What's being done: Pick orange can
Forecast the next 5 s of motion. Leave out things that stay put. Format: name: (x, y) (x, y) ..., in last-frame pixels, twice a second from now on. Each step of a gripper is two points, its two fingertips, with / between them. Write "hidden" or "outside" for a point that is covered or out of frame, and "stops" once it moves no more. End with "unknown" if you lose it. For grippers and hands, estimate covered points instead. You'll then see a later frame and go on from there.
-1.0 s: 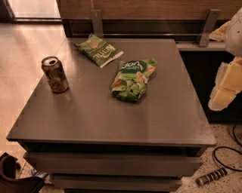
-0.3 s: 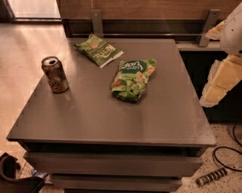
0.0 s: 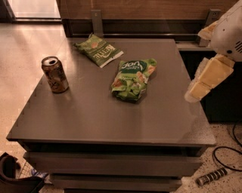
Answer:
robot gripper: (188, 98)/(199, 34) (146, 85)/(164, 25) (121, 81)/(138, 23) (107, 81)/(124, 25) (96, 80)/(117, 28) (78, 78)/(101, 30) (64, 82)/(88, 38) (52, 87)/(75, 47) (43, 90)/(65, 53) (43, 81)/(55, 60) (42, 78)/(52, 63)

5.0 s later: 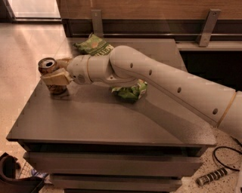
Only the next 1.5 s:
orange can: (53, 76) (51, 74) (51, 63) (52, 55)
robot gripper: (42, 78)/(52, 63) (40, 76)/(50, 61) (42, 66)/(51, 49) (43, 57)/(53, 39)

